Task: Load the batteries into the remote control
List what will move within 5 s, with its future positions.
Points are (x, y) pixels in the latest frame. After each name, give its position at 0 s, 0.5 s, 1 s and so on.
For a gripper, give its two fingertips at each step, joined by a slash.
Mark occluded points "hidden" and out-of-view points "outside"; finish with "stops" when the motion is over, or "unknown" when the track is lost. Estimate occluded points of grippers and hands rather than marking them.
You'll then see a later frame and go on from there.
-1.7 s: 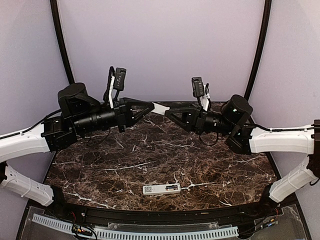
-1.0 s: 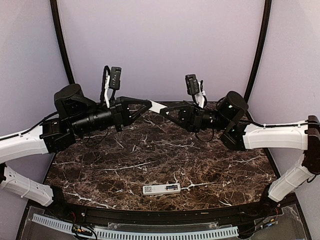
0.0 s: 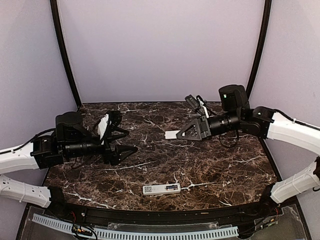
white battery cover: (173, 134) (180, 150) (187, 166) (194, 162) (194, 163) (194, 165) (194, 165) (190, 168) (182, 173) (179, 176) (179, 180)
robot's left gripper: (130, 133)/(137, 149) (147, 169)/(149, 189) (151, 176)/(155, 190) (173, 181)/(173, 181) (173, 187)/(173, 187) (175, 187)/(175, 187) (175, 189)/(175, 189) (173, 173)/(173, 173) (136, 172)/(145, 186) (141, 183)/(146, 200) (151, 190)/(153, 198)
robot's right gripper: (177, 136)/(177, 136) (192, 173)/(192, 173) (191, 173)/(191, 173) (197, 162)/(197, 162) (197, 165)/(197, 165) (197, 166)/(197, 166) (197, 166)/(197, 166) (197, 164)/(197, 164) (183, 175)/(183, 175) (182, 176)/(182, 176) (183, 179)/(183, 179)

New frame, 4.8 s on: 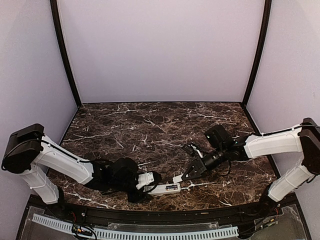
white battery cover: (179, 178) (178, 184) (174, 186) stops
robot's left gripper: (150, 188)/(153, 199) (152, 191)/(153, 198) (152, 191)/(153, 198) (152, 191)/(154, 198) (154, 190)/(157, 202) (170, 185)/(173, 197) (173, 186)/(174, 193) stops
robot's right gripper: (183, 179)/(183, 179) (181, 184)/(181, 184) (177, 185)/(177, 185) (176, 187)/(176, 187) (176, 188)/(176, 188) (176, 188)/(176, 189) (176, 188)/(176, 189) (175, 187)/(176, 188) (176, 185)/(178, 186) (177, 183)/(180, 184) (181, 183)/(186, 184)

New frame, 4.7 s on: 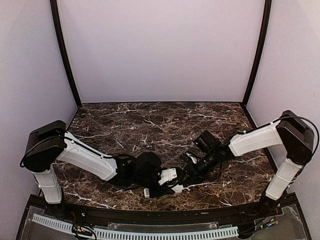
robot's left gripper: (173, 186)/(174, 193) (172, 186)/(174, 194) (168, 187)/(169, 199) (152, 180)/(155, 190) (129, 188)/(132, 190) (134, 192)/(136, 194) (140, 195)/(142, 196) (143, 196)/(144, 197) (143, 197)/(144, 198) (140, 195)/(142, 197) (130, 178)/(138, 186)
robot's right gripper: (179, 184)/(184, 185) (181, 183)/(186, 184) (182, 184)/(186, 185) (191, 180)/(192, 180) (189, 185)/(189, 185) (183, 188)/(183, 188) (184, 187)/(184, 187) (182, 188)/(182, 188) (181, 189)/(182, 189) (182, 188)/(182, 188) (181, 175)/(194, 168)

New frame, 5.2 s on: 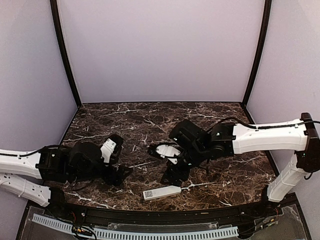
white remote control: (162, 193) (162, 193) (162, 193) (162, 170) (169, 112) (169, 102) (169, 101) (167, 103) (162, 112) (144, 147) (137, 154)
white battery cover: (173, 188) (173, 188) (173, 188) (175, 172) (177, 124) (176, 117) (174, 116) (174, 115) hidden hidden hidden
robot's left gripper: (119, 160)/(132, 170) (102, 142)/(119, 148) (100, 141)/(117, 145) (103, 134)/(119, 140) (147, 109)/(156, 123) (164, 103)/(167, 119) (168, 102)/(170, 110) (170, 106)/(171, 109) (162, 115)/(166, 117) (138, 157)/(144, 158) (134, 158)/(140, 157)
robot's right gripper: (162, 181)/(169, 165) (155, 200)/(153, 184) (153, 199)/(152, 192) (151, 179)/(151, 171) (160, 108)/(160, 102) (164, 95)/(162, 89) (164, 93)/(162, 88) (164, 93)/(163, 88) (166, 96)/(174, 88) (180, 111)/(198, 107) (180, 114)/(198, 110)

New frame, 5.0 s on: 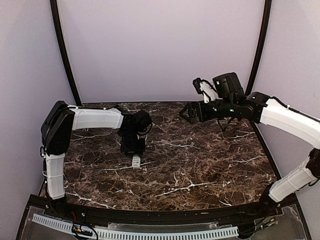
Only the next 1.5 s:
robot's left gripper: (134, 158)/(140, 157) (131, 157)/(140, 156) (124, 151)/(140, 151) (73, 119)/(90, 113)
robot's right gripper: (180, 114)/(198, 110) (181, 115)/(198, 111) (184, 116)/(201, 112) (240, 117)/(254, 122)

